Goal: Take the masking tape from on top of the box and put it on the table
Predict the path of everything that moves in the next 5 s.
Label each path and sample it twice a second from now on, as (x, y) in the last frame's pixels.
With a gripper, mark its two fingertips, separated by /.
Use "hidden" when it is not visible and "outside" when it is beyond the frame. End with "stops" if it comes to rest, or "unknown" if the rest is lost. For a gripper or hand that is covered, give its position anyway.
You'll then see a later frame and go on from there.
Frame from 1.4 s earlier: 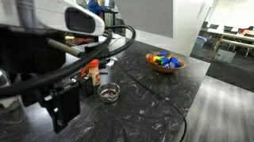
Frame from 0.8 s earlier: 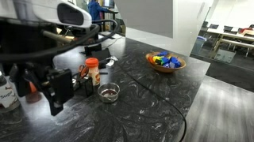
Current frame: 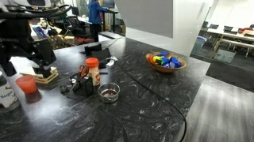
gripper: (46, 76)/(13, 75) (48, 70)/(18, 69) (50, 60)/(26, 61) (53, 59)/(31, 60) (56, 56)/(35, 57) (56, 55)/(38, 58) (54, 53)/(37, 57) (54, 56)/(38, 60) (54, 60)/(39, 65) (54, 62)/(40, 66) (52, 64)/(46, 66)

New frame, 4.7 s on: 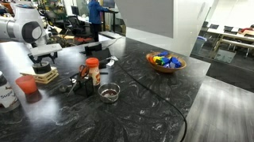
black tape roll: (42, 68) (41, 63) (41, 59) (40, 60) (39, 66) (38, 71) (29, 81) (21, 93) (15, 104) (11, 111) (13, 117)
gripper: (53, 63)/(43, 66) (51, 65)/(48, 66) (50, 61)/(49, 61) (53, 48)/(52, 49) (55, 46)/(54, 46) (51, 65)/(50, 65) (36, 78)/(35, 78) (32, 94)/(31, 94) (24, 102)/(22, 102) (20, 109)/(18, 109) (27, 104)/(15, 105)

